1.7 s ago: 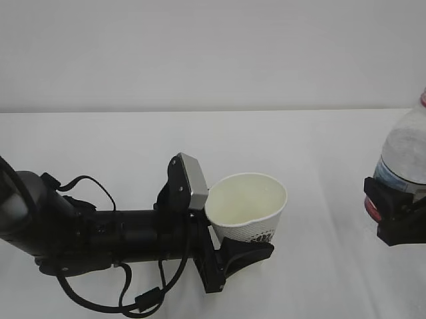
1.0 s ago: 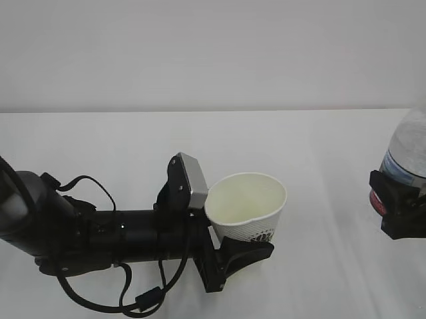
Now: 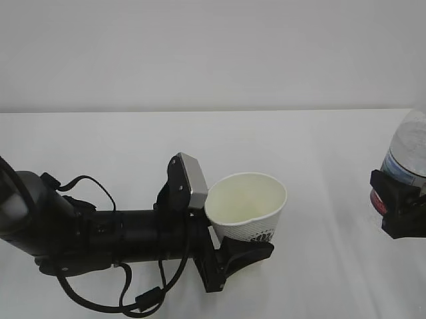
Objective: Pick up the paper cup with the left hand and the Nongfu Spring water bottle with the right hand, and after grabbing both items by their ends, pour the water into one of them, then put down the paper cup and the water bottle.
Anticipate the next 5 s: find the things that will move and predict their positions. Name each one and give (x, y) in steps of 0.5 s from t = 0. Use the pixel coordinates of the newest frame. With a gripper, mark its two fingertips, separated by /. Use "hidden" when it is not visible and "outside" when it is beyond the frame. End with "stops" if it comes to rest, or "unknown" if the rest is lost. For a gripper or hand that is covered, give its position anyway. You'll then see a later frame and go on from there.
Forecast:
white paper cup: (246, 214) (246, 214) (248, 211) (248, 212) (256, 209) (270, 217) (279, 220) (283, 216) (289, 215) (298, 222) (301, 229)
clear plastic water bottle: (411, 162) (413, 162) (413, 160) (409, 153) (405, 147) (404, 142) (402, 138) (399, 136) (396, 135) (392, 136) (391, 136)
robot's left gripper: (250, 216)/(266, 247) (250, 216)/(266, 247) (246, 213)/(263, 243) (246, 214)/(262, 243) (257, 209)/(274, 239) (267, 216)/(283, 249) (272, 220)/(289, 254) (279, 209)/(296, 242) (293, 216)/(310, 251) (302, 222)/(320, 259) (301, 228)/(318, 265)
robot's right gripper: (377, 178)/(412, 169) (380, 177)/(415, 169) (380, 175)/(414, 167) (376, 170)/(410, 162) (373, 165)/(407, 155) (373, 170)/(407, 155) (375, 163)/(409, 145) (373, 161)/(406, 138) stops

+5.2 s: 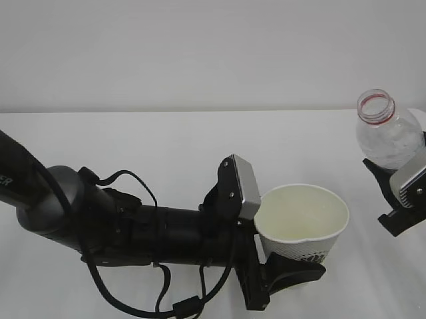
clear plastic water bottle: (391, 136) (389, 138) (386, 143) (384, 146) (382, 150) (380, 153) (379, 157) (378, 159) (377, 160) (376, 157) (376, 153)
robot's left gripper: (301, 229)/(318, 267) (301, 230)/(317, 267) (300, 224)/(317, 259) stops
robot's right gripper: (372, 163)/(403, 137) (369, 164)/(400, 137) (371, 165)/(400, 136) (372, 166)/(399, 135) (373, 166)/(398, 135) (374, 167)/(397, 134) (375, 167)/(396, 134) (376, 167)/(395, 134) (377, 167)/(395, 133) (376, 161)/(394, 127) (379, 157)/(397, 123)

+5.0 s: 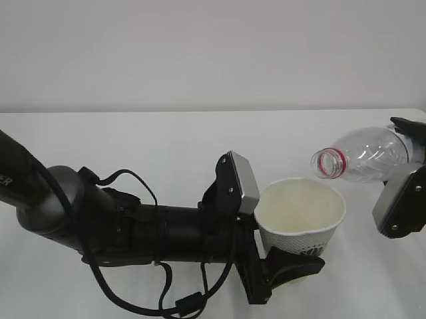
clear plastic water bottle: (376, 154) (375, 151) (373, 142) (372, 138) (371, 138) (371, 138) (371, 138) (371, 138) stops
robot's right gripper: (379, 157)/(397, 124) (380, 155)/(396, 123) (375, 142)/(392, 109) (375, 137)/(391, 104) (376, 137)/(390, 104) (376, 137)/(390, 104) (376, 137)/(390, 104) stops

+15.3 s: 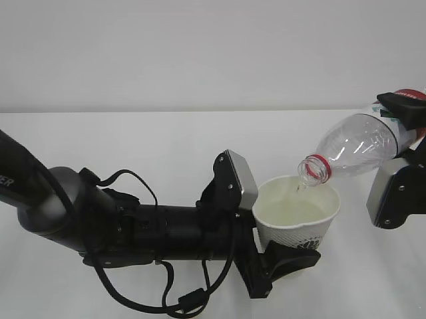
white paper cup: (296, 221) (296, 221) (296, 221) (296, 221) (296, 221) (294, 218) (294, 215) (291, 204) (285, 188) (280, 177) (276, 172)
clear plastic water bottle: (367, 138) (367, 138) (367, 138) (365, 140) (361, 145) (363, 144) (365, 139) (373, 130) (384, 118) (392, 110) (397, 111)
robot's left gripper: (294, 220)/(313, 253) (294, 220)/(313, 253) (294, 220)/(313, 253) (294, 220)/(312, 254) (294, 220)/(312, 254) (293, 218)/(312, 251) (292, 216)/(311, 248) (295, 212)/(314, 246) (290, 190)/(312, 218) (280, 175)/(305, 198) (276, 170)/(301, 192)
robot's right gripper: (375, 132)/(385, 100) (375, 132)/(385, 100) (375, 132)/(385, 100) (375, 132)/(385, 100) (367, 140)/(377, 109) (366, 141)/(378, 109) (364, 141)/(380, 109) (362, 141)/(382, 109) (357, 137)/(387, 112) (356, 133)/(388, 116) (364, 127)/(396, 118)

